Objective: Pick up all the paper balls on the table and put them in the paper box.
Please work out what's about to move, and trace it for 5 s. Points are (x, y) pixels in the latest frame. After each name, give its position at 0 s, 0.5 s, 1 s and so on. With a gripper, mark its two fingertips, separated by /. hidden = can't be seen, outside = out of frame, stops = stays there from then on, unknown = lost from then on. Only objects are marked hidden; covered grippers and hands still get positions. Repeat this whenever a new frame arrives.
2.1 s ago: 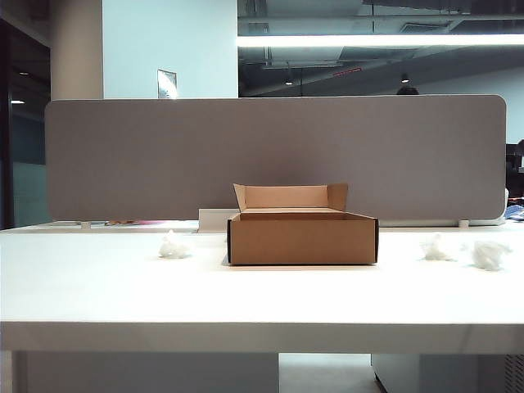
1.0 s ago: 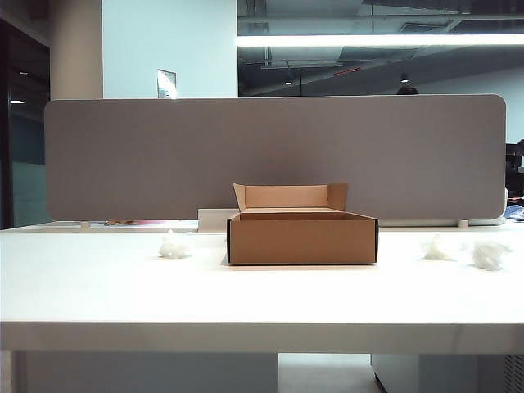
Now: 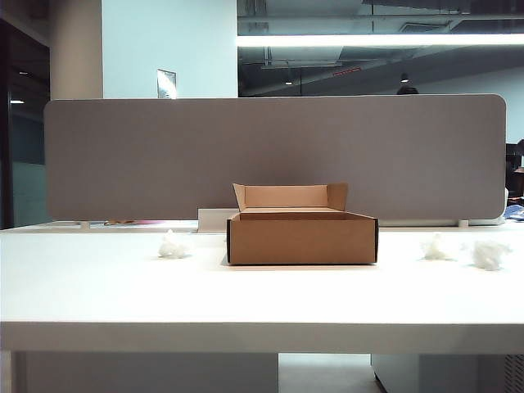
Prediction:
white crumpled paper ball: (489, 255) (489, 255) (489, 255) (489, 255) (489, 255) (487, 253) (436, 219) (362, 173) hidden hidden hidden
robot's left gripper: outside (7, 53)/(9, 52) (69, 89)/(70, 89) (107, 129)/(108, 128) (124, 159)/(137, 155) (127, 167)/(141, 164) (130, 167)/(143, 163) (131, 166)/(144, 162) (135, 162)/(151, 158) (155, 210)/(192, 203) (153, 233)/(190, 227)
robot's right gripper: outside outside (514, 135)/(514, 135) (472, 176)/(497, 179) (454, 228)/(507, 235) (465, 258)/(507, 262) (424, 203)/(430, 205) (331, 147)/(334, 148) (298, 156)/(339, 171) (299, 139)/(341, 158) (303, 149)/(347, 168)

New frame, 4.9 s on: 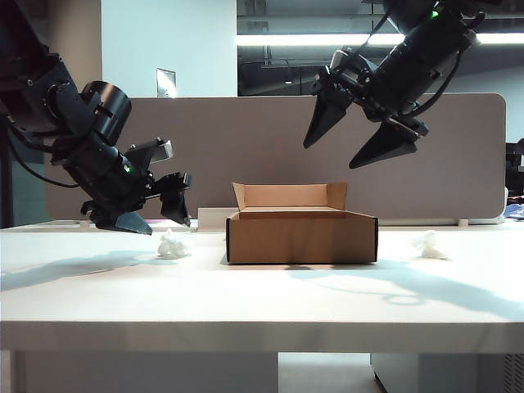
white crumpled paper ball: (173, 246) (171, 246) (179, 245) (187, 245) (187, 245) (190, 245) (192, 242) (201, 171) (238, 151) hidden hidden
robot's left gripper: (153, 232)/(190, 225) (162, 241)/(180, 238) (174, 222)/(175, 222) (184, 188)/(194, 186) (167, 228)/(211, 220) (180, 240)/(212, 235) (192, 243)/(196, 242) (201, 164)/(202, 164) (261, 160)/(263, 160) (249, 181)/(287, 176) (242, 147)/(279, 139)
robot's right gripper: (303, 148)/(347, 168) (303, 149)/(347, 169) (303, 149)/(348, 169) (303, 149)/(348, 169) (306, 155)/(351, 176) (306, 157)/(352, 177) (308, 161)/(354, 182) (317, 158)/(363, 178) (364, 146)/(412, 165) (420, 157)/(474, 173) (416, 198)/(468, 210)

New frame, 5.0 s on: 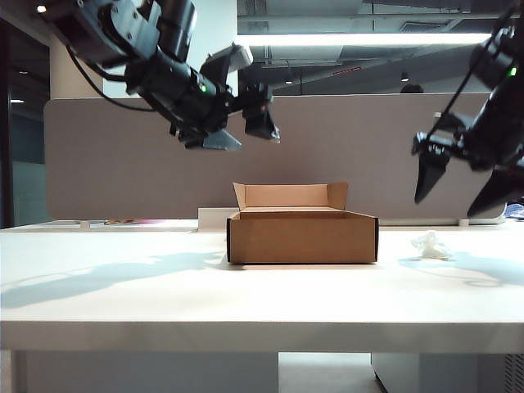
white crumpled paper ball: (431, 246) (432, 246) (417, 244) (383, 159) (332, 159) (292, 225) hidden hidden hidden hidden hidden
robot's left gripper: (242, 146)/(278, 138) (235, 103)/(272, 92) (233, 97)/(271, 84) (233, 98)/(270, 86) (232, 103)/(269, 91) (229, 107)/(267, 95) (225, 107)/(263, 95) (210, 115)/(247, 103) (207, 129)/(239, 119) (209, 106)/(218, 102) (203, 85)/(209, 82)
robot's right gripper: (415, 201)/(467, 214) (399, 246)/(449, 257) (420, 256)/(426, 257) (388, 147)/(393, 148) (332, 148)/(336, 149) (301, 189)/(343, 202) (311, 156)/(351, 170) (421, 122)/(426, 123) (482, 82)/(482, 82) outside outside

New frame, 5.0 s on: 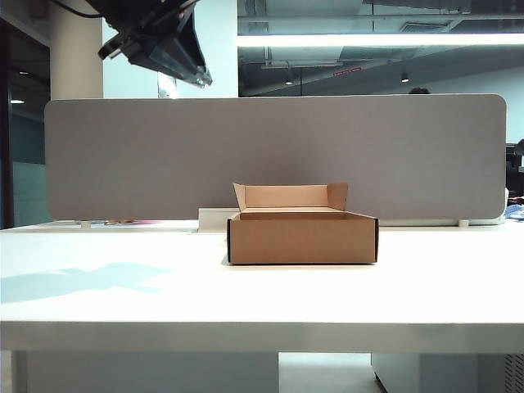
robot's left gripper: (203, 84)/(209, 81) (201, 89)/(207, 87) (199, 94)/(205, 91) (197, 97)/(203, 94) (196, 98)/(201, 96) (158, 54)/(159, 54) outside outside outside outside outside

